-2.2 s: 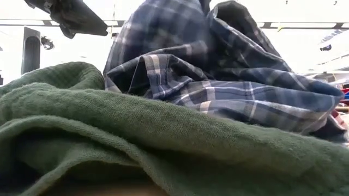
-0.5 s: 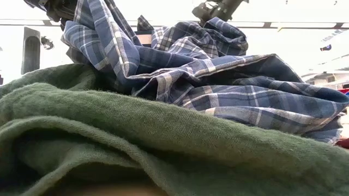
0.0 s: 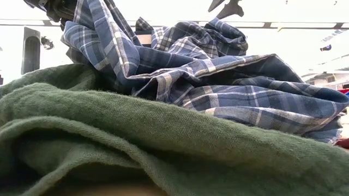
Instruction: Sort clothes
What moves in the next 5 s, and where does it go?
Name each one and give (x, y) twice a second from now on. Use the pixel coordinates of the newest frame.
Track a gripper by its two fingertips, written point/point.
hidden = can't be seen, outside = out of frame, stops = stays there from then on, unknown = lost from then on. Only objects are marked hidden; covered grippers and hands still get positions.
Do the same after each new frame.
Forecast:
blue plaid shirt: (202, 76) (202, 76) (202, 76) (198, 78) (190, 77) (193, 73) (213, 74) (216, 78) (217, 80) (213, 76) (213, 76)
beige sock with maroon toe: (335, 126) (335, 126) (335, 126) (335, 126) (335, 126) (334, 127) (328, 128) (326, 128) (323, 127) (320, 126) (320, 126)
robot's right gripper: (208, 11)/(214, 20) outside/(241, 6) (233, 28)/(235, 43) (174, 65)/(180, 78) (143, 36)/(143, 37) outside outside (175, 15)/(175, 15) (163, 78)/(165, 79) (162, 89)/(168, 93) (178, 20)/(182, 28)

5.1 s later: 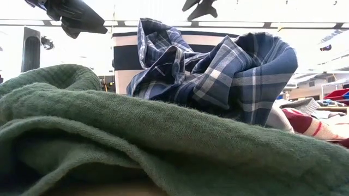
blue plaid shirt: (213, 76) (213, 76) (213, 76) (209, 76) (196, 49) (182, 23) (187, 28) hidden hidden hidden hidden
robot's right gripper: (183, 11)/(188, 19) (208, 14)/(211, 23) (199, 45)/(203, 56) (187, 69)/(191, 76) (166, 12)/(166, 13) outside (187, 2)/(187, 2) (176, 67)/(176, 67) (168, 107)/(175, 109) (175, 45)/(182, 51) (208, 10)/(214, 16)

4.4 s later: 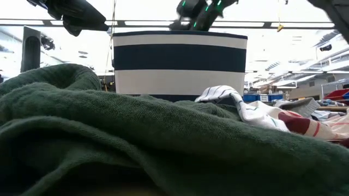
gray sock: (300, 109) (300, 109) (300, 109) (300, 109) (298, 109) (290, 105) (267, 78) (241, 38) (207, 30) hidden hidden
robot's right gripper: (172, 60)/(179, 65) (199, 11)/(205, 18) (242, 15)/(249, 18) (283, 57)/(294, 57) (300, 109)/(312, 107) (292, 99)/(293, 99) (270, 56)/(270, 56) (243, 10)/(243, 10) (204, 7)/(205, 8) (183, 18)/(186, 21) (208, 18)/(213, 22)

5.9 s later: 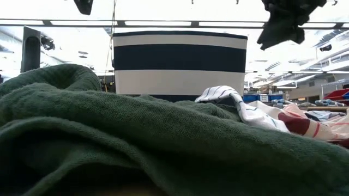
white sock with thin stripes: (243, 107) (243, 107) (243, 107) (243, 107) (243, 108) (221, 61) (191, 3) hidden hidden hidden hidden
robot's left gripper: outside outside (169, 29)/(169, 20) (213, 64)/(213, 60) (219, 93)/(221, 92) (210, 46)/(210, 46) outside (156, 30)/(158, 29) (158, 21)/(160, 18) (158, 4)/outside (139, 39)/(139, 33)
robot's right gripper: (259, 44)/(261, 50) (276, 45)/(277, 52) (283, 37)/(283, 45) (284, 36)/(283, 45) (284, 36)/(284, 45) (285, 36)/(284, 45) (284, 36)/(283, 44) (284, 37)/(283, 45) (288, 46)/(286, 53) (322, 84)/(321, 88) (334, 109)/(336, 109)

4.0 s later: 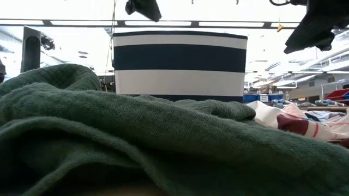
beige sock with maroon toe: (318, 126) (318, 126) (317, 126) (314, 127) (306, 82) (248, 23) (203, 15) hidden hidden hidden hidden
robot's left gripper: (158, 21)/(160, 18) (158, 4)/outside (139, 39)/(139, 33) (138, 40)/(138, 34) (134, 31)/(132, 26) (133, 32)/(132, 28) (133, 33)/(132, 28) (132, 35)/(130, 30) (120, 45)/(118, 39) (82, 70)/(80, 60) (68, 116)/(67, 112)
robot's right gripper: (288, 46)/(286, 53) (322, 84)/(321, 88) (334, 109)/(336, 109) outside (330, 67)/(330, 67) outside outside (192, 26)/(195, 29) (227, 7)/(232, 14) (257, 3)/(260, 12) (268, 23)/(271, 31)

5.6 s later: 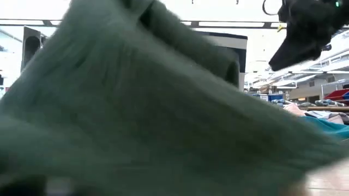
green shirt: (150, 109) (184, 57) (184, 14) (158, 23) (169, 52) hidden hidden hidden hidden hidden hidden
robot's left gripper: outside outside outside outside (184, 39)/(186, 38) (182, 57)/(187, 55) (166, 25)/(170, 21) (125, 19)/(129, 16) (94, 54)/(98, 52) (71, 96)/(75, 95) (55, 113)/(56, 113)
robot's right gripper: (270, 65)/(272, 71) (262, 75)/(262, 84) (259, 71)/(259, 81) (257, 73)/(256, 82) stops

